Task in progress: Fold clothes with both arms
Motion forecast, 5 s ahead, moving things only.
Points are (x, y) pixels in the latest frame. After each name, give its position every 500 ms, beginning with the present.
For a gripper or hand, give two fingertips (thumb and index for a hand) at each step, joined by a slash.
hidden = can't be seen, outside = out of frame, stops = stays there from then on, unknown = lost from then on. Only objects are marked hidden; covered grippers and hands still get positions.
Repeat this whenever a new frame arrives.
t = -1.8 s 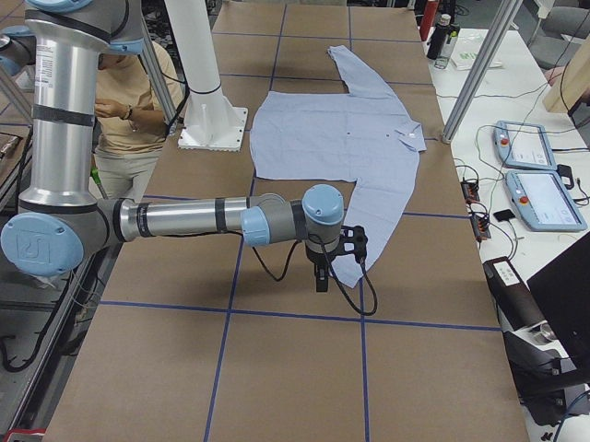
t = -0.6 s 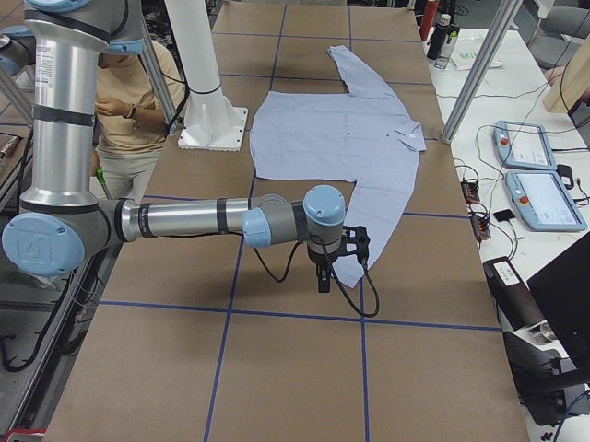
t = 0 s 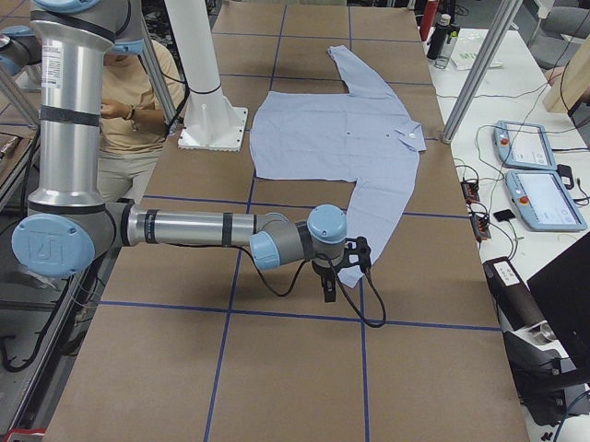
human hand on the left: (100, 102)/(107, 110) (101, 108)/(109, 115) (99, 110)/(107, 117) (97, 111)/(104, 118) (94, 112)/(101, 119) (90, 114)/(97, 122) (87, 118)/(93, 126) (86, 118)/(91, 126) (88, 111)/(95, 118) (90, 103)/(98, 110) (96, 100)/(102, 106)
human hand on the right: (100, 99)/(91, 107) (108, 112)/(99, 119) (106, 113)/(97, 121) (103, 113)/(94, 121) (101, 114)/(92, 122) (98, 115)/(90, 123) (96, 115)/(88, 125) (96, 114)/(88, 124) (100, 108)/(92, 118) (105, 102)/(97, 111) (108, 101)/(101, 112)
robot's right gripper: (325, 266)/(329, 295) (337, 261)/(336, 289) (336, 258)/(332, 284) (337, 255)/(330, 279) (337, 257)/(329, 280) (339, 257)/(330, 278) (339, 259)/(329, 279) (336, 264)/(328, 279) (334, 267)/(331, 273) (338, 258)/(337, 260) (349, 221)/(349, 222)

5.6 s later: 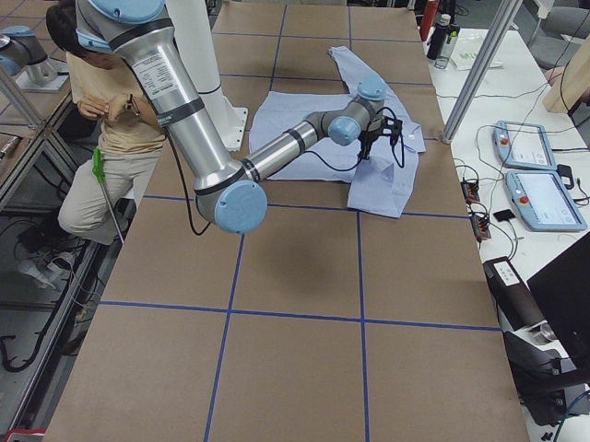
robot's left gripper: outside outside outside outside outside outside outside outside/(345, 1) (355, 8)/(351, 14) (348, 28)/(347, 34) (337, 41)/(338, 46)
robot's right gripper: (366, 157)/(366, 158) (373, 118)/(373, 119) (369, 101)/(368, 103) (362, 97)/(362, 98) (363, 98)/(363, 99) (368, 101)/(368, 102) (373, 89)/(370, 98) (375, 86)/(368, 104) (374, 110)/(366, 128) (372, 132)/(362, 151) (370, 139)/(361, 158)

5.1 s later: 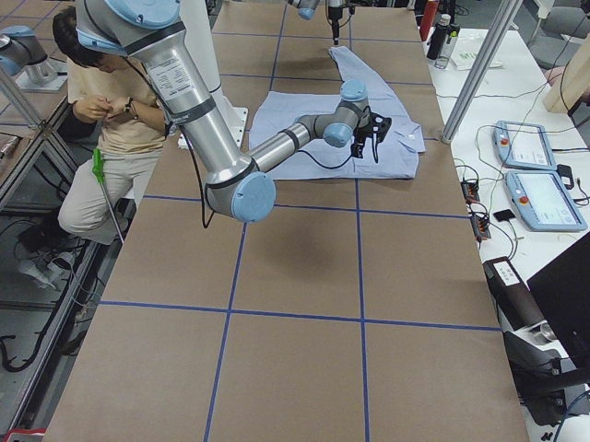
robot's left gripper: (335, 41)/(336, 46) (333, 43)/(334, 47) (331, 47)/(332, 50) (331, 49)/(332, 51) (332, 50)/(332, 50) (333, 47)/(333, 47) (354, 48)/(354, 48) (356, 77)/(356, 77) (355, 109)/(355, 109) (350, 118)/(351, 118) (357, 125)/(357, 125)
robot's right gripper: (371, 139)/(361, 157) (371, 136)/(361, 155) (370, 137)/(361, 156) (369, 136)/(360, 155) (369, 136)/(360, 155) (366, 142)/(356, 162) (363, 164)/(354, 185) (365, 180)/(354, 201) (367, 184)/(355, 205) stops

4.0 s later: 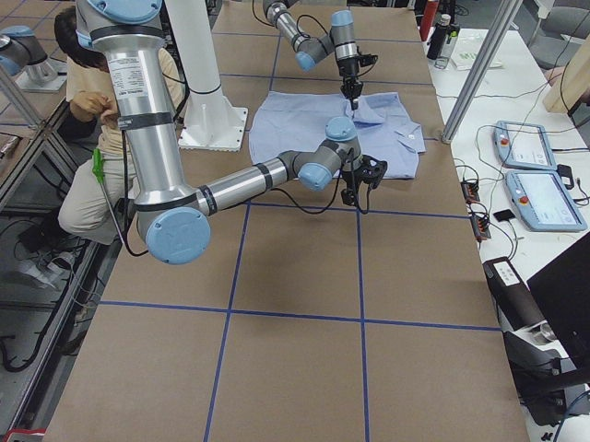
human hand on the right: (109, 107)/(101, 120) (109, 107)/(101, 120) (109, 107)/(101, 120) (109, 108)/(102, 120) (110, 108)/(103, 120) (110, 108)/(104, 120) (111, 106)/(104, 119) (111, 104)/(103, 117) (108, 101)/(99, 112) (106, 98)/(96, 108) (106, 95)/(95, 103)
robot's left gripper: (355, 110)/(355, 110) (350, 118)/(351, 118) (357, 125)/(357, 125) (352, 131)/(352, 131) (346, 140)/(350, 139) (344, 135)/(350, 134) (335, 116)/(338, 114) (332, 87)/(334, 85) (327, 74)/(329, 72) stops
robot's right gripper: (367, 184)/(355, 205) (368, 184)/(356, 205) (368, 185)/(356, 206) (368, 186)/(356, 207) (367, 189)/(355, 209) (364, 186)/(352, 207) (337, 173)/(326, 193) (301, 158)/(290, 178) (276, 160)/(262, 177) (268, 166)/(254, 180) (266, 165)/(253, 179)

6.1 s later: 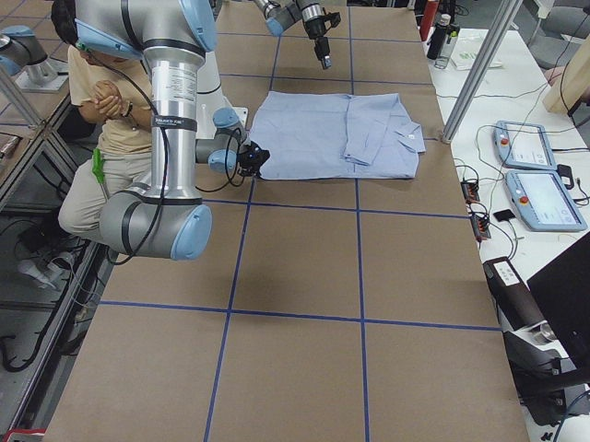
human hand on the left: (109, 95)/(117, 100) (113, 86)/(122, 93) (115, 79)/(126, 87) (97, 97)/(108, 108) (92, 102)/(104, 113) (89, 105)/(100, 116) (89, 106)/(100, 117) (94, 105)/(104, 116) (99, 104)/(108, 115) (103, 103)/(111, 113) (108, 104)/(115, 112)
human hand on the right: (104, 87)/(94, 91) (107, 88)/(99, 86) (110, 89)/(102, 83) (94, 91)/(82, 98) (96, 91)/(85, 99) (100, 90)/(90, 99) (103, 93)/(94, 102) (106, 101)/(99, 110) (109, 108)/(103, 118) (112, 108)/(107, 120) (114, 104)/(109, 120)
robot's left gripper: (327, 70)/(329, 68) (320, 66)/(323, 64) (295, 74)/(298, 75) (274, 86)/(278, 88) (266, 91)/(270, 95) (268, 92)/(272, 95) (269, 92)/(272, 95) (270, 94)/(270, 95) (270, 91)/(270, 91) (266, 78)/(266, 78) (266, 70)/(266, 70)
robot's right gripper: (260, 176)/(259, 176) (259, 173)/(259, 173) (259, 170)/(259, 170) (259, 170)/(259, 170) (259, 170)/(259, 170) (259, 170)/(259, 170) (259, 172)/(259, 173) (259, 173)/(259, 173) (260, 171)/(259, 171) (252, 163)/(252, 163) (262, 153)/(261, 154)

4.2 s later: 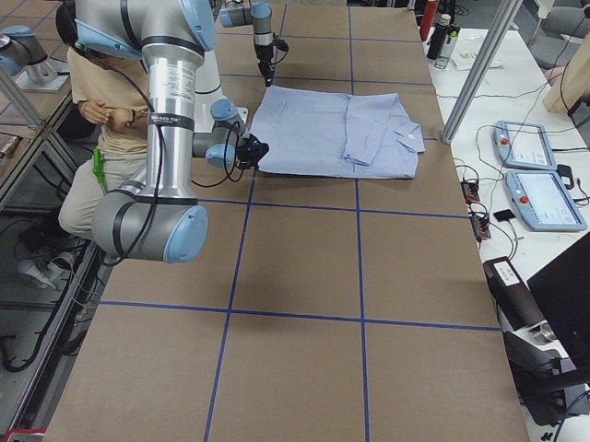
light blue long-sleeved shirt: (335, 134) (332, 133) (333, 132) (341, 133) (349, 134) (355, 135) (359, 135) (363, 135) stops
robot's left gripper: (269, 88)/(269, 88) (265, 73)/(265, 73) (272, 71)/(272, 71) (294, 63)/(294, 63) (308, 61)/(308, 61) (328, 72)/(328, 72) (346, 72)/(346, 72) (361, 72)/(361, 72) (374, 75)/(374, 75) (382, 80)/(383, 80) (385, 84)/(385, 84)
robot's right gripper: (258, 169)/(257, 169) (252, 159)/(252, 159) (270, 152)/(269, 153) (292, 146)/(291, 146) (315, 145)/(315, 145) (334, 157)/(334, 157) (353, 161)/(352, 161) (367, 164)/(367, 164) (384, 169)/(384, 169) (391, 173)/(391, 173) (394, 177)/(394, 177)

